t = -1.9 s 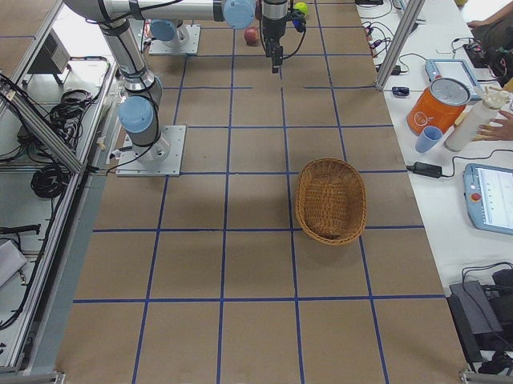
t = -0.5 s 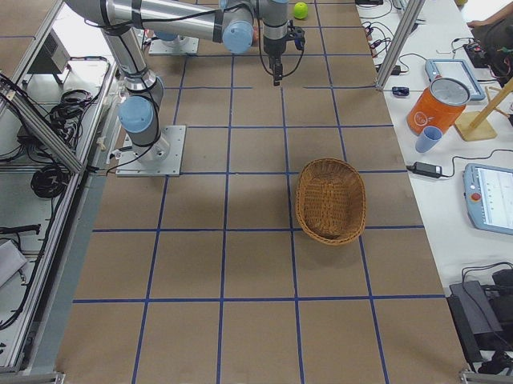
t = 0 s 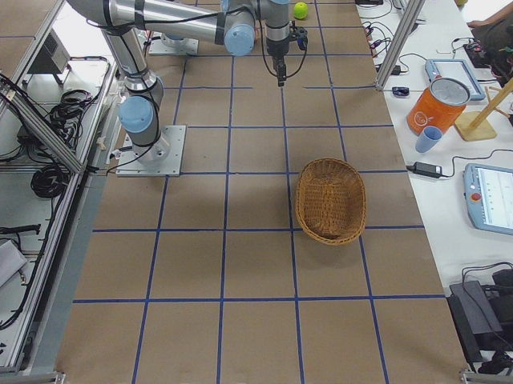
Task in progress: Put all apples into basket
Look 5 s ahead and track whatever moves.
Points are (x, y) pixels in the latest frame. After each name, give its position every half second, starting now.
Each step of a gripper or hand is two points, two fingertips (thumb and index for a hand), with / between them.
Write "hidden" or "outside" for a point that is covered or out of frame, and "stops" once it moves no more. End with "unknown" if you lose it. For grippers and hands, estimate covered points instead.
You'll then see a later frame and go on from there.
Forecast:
red apple: (252, 35) hidden hidden hidden hidden hidden hidden hidden hidden (284, 82) (284, 82)
robot's left gripper: outside outside (254, 14)/(250, 22) (254, 22)/(251, 30) (252, 28)/(250, 37) (253, 31)/(251, 38) (261, 29)/(261, 36) (276, 39)/(278, 47) (282, 63)/(285, 72) (281, 73)/(284, 83) (285, 63)/(289, 74)
robot's right gripper: (279, 70)/(284, 86) (282, 72)/(286, 88) (281, 72)/(286, 88) (279, 74)/(283, 90) (279, 73)/(284, 89) (279, 74)/(284, 89) (279, 74)/(283, 90) (280, 74)/(285, 90) (274, 71)/(278, 87) (268, 65)/(272, 82) (267, 66)/(271, 83)

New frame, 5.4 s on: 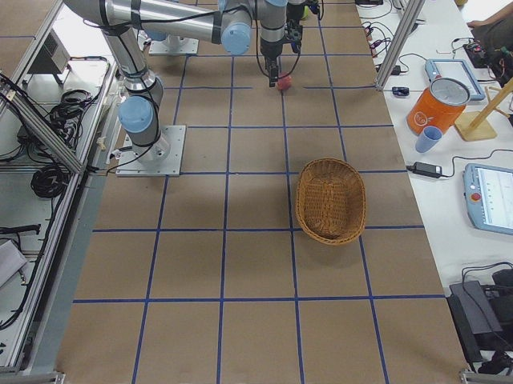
red apple: (284, 82) (284, 82) (284, 82) (284, 82) (284, 82) (292, 86) (304, 109) (314, 145) (323, 175) (331, 195) (336, 204)
dark purple apple: hidden hidden (261, 9) (261, 9) (261, 9) (261, 9) (261, 9) (261, 9) (269, 10) (279, 18) (282, 39)
robot's left gripper: (290, 35)/(295, 44) (284, 8)/(286, 19) outside/(276, 3) outside outside/(258, 5) (263, 3)/(261, 10) (263, 6)/(261, 13) (263, 7)/(261, 12) (270, 3)/(268, 9) (283, 12)/(284, 19) (291, 44)/(295, 52)
robot's right gripper: (270, 70)/(273, 87) (284, 64)/(288, 80) (281, 64)/(286, 77) (281, 73)/(286, 85) (281, 77)/(286, 88) (290, 78)/(294, 88) (306, 103)/(310, 115) (313, 146)/(321, 160) (327, 173)/(336, 188) (327, 188)/(337, 204) (326, 185)/(338, 204)

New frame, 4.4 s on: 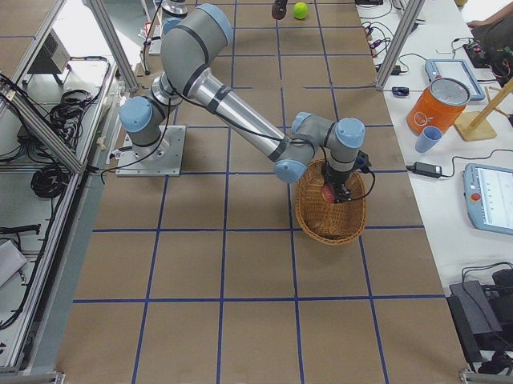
red apple: (329, 193) (334, 202) (339, 210) (344, 219) stops
dark purple apple: (278, 11) (281, 33) (283, 54) (286, 75) (286, 77) (285, 79) (285, 81) (285, 81) (285, 81) (287, 83) (292, 87)
robot's left gripper: (280, 7)/(280, 14) (289, 33)/(292, 41) (290, 63)/(294, 71) (286, 71)/(290, 79) (283, 72)/(288, 82) (285, 59)/(292, 69) (286, 28)/(292, 38) (290, 3)/(293, 12) outside/(301, 5) outside/(302, 5) (303, 1)/(303, 10)
robot's right gripper: (327, 186)/(337, 202) (326, 187)/(338, 206) (325, 171)/(337, 191) (321, 146)/(332, 166) (319, 123)/(328, 141) (317, 111)/(325, 128) (307, 86)/(314, 102) (295, 61)/(298, 75) (290, 64)/(292, 77) (285, 72)/(286, 85) (287, 75)/(288, 85)

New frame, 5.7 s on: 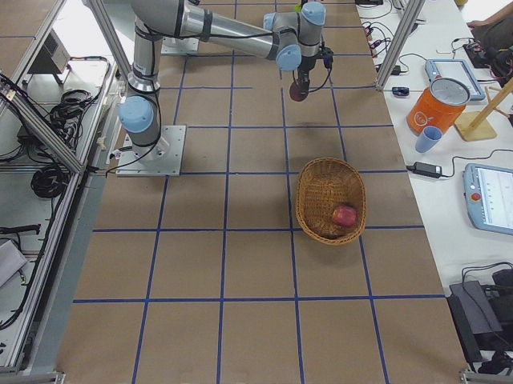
dark purple apple: (298, 92) (305, 131) (313, 162) (322, 188) (325, 197) stops
green apple: hidden (297, 8) (294, 23) (290, 46) (284, 67) (280, 78) hidden hidden hidden hidden (281, 82)
robot's left gripper: (303, 9)/(302, 17) (301, 7)/(300, 14) (303, 13)/(305, 21) (295, 39)/(298, 48) (284, 66)/(287, 76) (282, 74)/(285, 83) (284, 65)/(289, 75) (279, 33)/(284, 43) (261, 2)/(264, 12) outside outside
robot's right gripper: (300, 84)/(301, 96) (309, 131)/(314, 145) (317, 166)/(325, 180) (324, 182)/(334, 197) (323, 186)/(334, 203) (322, 177)/(333, 196) (319, 150)/(329, 170) (308, 116)/(315, 135) (295, 82)/(298, 97) (289, 65)/(289, 79) (286, 68)/(284, 82)

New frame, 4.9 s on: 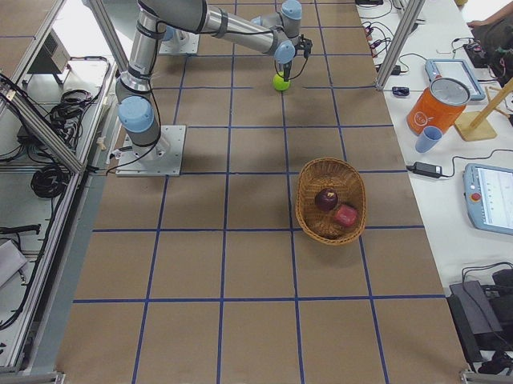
green apple: (281, 82) (281, 82) (282, 82) (289, 86) (300, 105) (316, 143) (323, 163) (323, 169) (323, 175) stops
robot's right gripper: (287, 67)/(286, 81) (282, 73)/(281, 86) (283, 78)/(282, 89) (291, 79)/(291, 91) (309, 106)/(311, 120) (317, 142)/(324, 157) (324, 162)/(333, 178) (323, 166)/(333, 183) (324, 144)/(334, 163) (311, 81)/(318, 97) (287, 48)/(292, 65)

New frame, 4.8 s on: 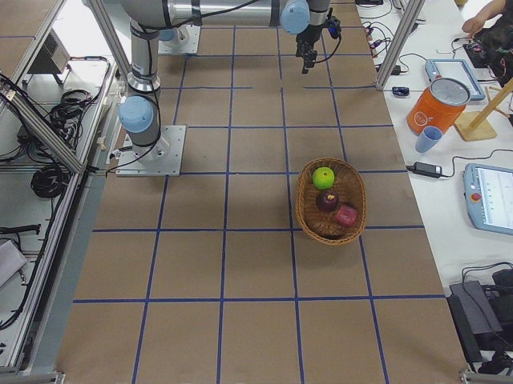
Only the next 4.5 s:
human hand: (473, 35)/(466, 34) (473, 34)/(466, 33) (475, 31)/(467, 31) (483, 22)/(476, 21) (492, 13)/(484, 12) (495, 11)/(488, 9) (490, 18)/(483, 17) (486, 25)/(479, 25) stops
robot's right gripper: (298, 57)/(304, 73) (287, 52)/(292, 69) (282, 56)/(285, 73) stops

